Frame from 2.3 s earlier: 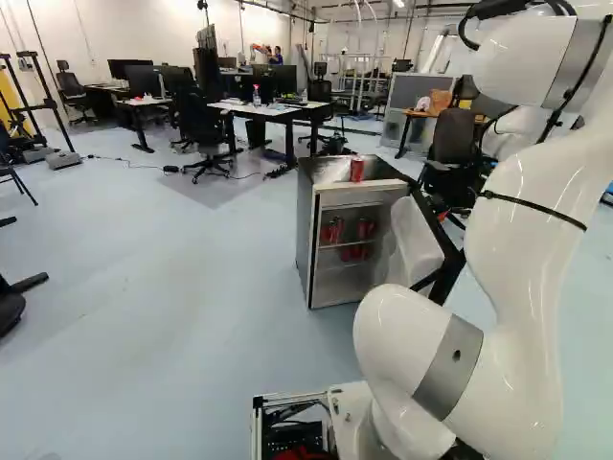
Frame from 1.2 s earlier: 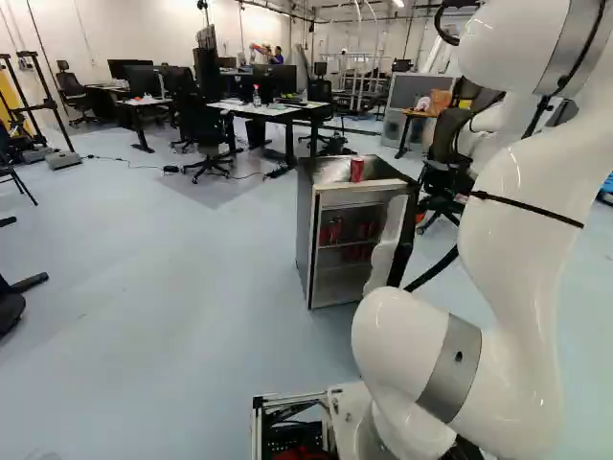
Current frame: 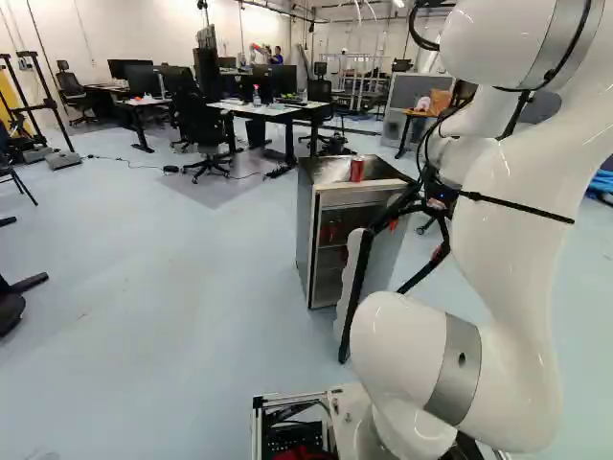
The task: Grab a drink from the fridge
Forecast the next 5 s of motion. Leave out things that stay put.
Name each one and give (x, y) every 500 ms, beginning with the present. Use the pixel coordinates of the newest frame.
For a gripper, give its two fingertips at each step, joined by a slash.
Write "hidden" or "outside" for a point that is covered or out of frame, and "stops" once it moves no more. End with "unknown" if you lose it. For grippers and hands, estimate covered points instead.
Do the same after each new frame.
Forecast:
black mini fridge door: (372, 268) (368, 267) (366, 266) (364, 264) (362, 262) (361, 260) (361, 257) (361, 255) (360, 252) stops
robot's right gripper: (391, 232)/(429, 257) (382, 232)/(421, 255) (377, 231)/(416, 250) (371, 229)/(410, 244) (364, 225)/(403, 237) (357, 220)/(394, 228) (349, 215)/(386, 220) (343, 210)/(379, 213) (338, 207)/(373, 208) (335, 205)/(369, 206) (333, 203)/(367, 204)

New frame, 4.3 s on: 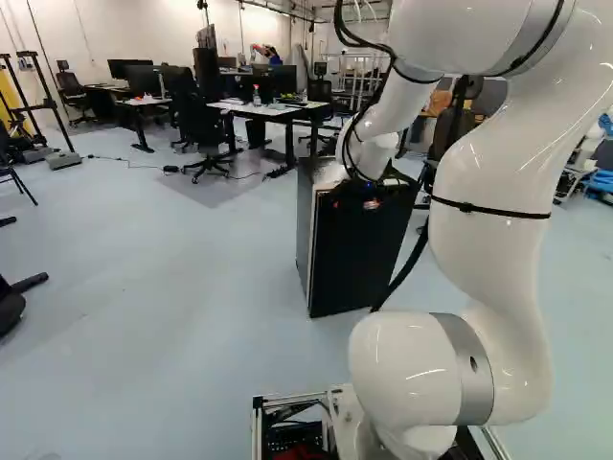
robot's right gripper: (336, 206)/(370, 207) (333, 204)/(368, 205) (333, 201)/(367, 202) (333, 201)/(367, 202) (333, 203)/(368, 204) (333, 190)/(369, 190) (332, 174)/(367, 174) (330, 165)/(365, 165) (332, 165)/(366, 165) (336, 169)/(369, 170) (340, 165)/(372, 168)

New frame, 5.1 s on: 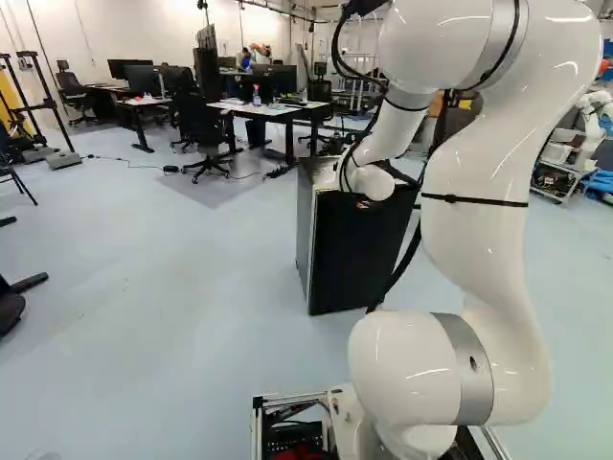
robot's right gripper: (340, 165)/(372, 167) (341, 164)/(373, 166) (341, 165)/(371, 167) (350, 164)/(362, 165) (351, 155)/(363, 156) (351, 155)/(363, 156) (348, 157)/(360, 158) (342, 163)/(355, 163) (336, 175)/(350, 175) (331, 190)/(346, 190) (329, 202)/(344, 202)

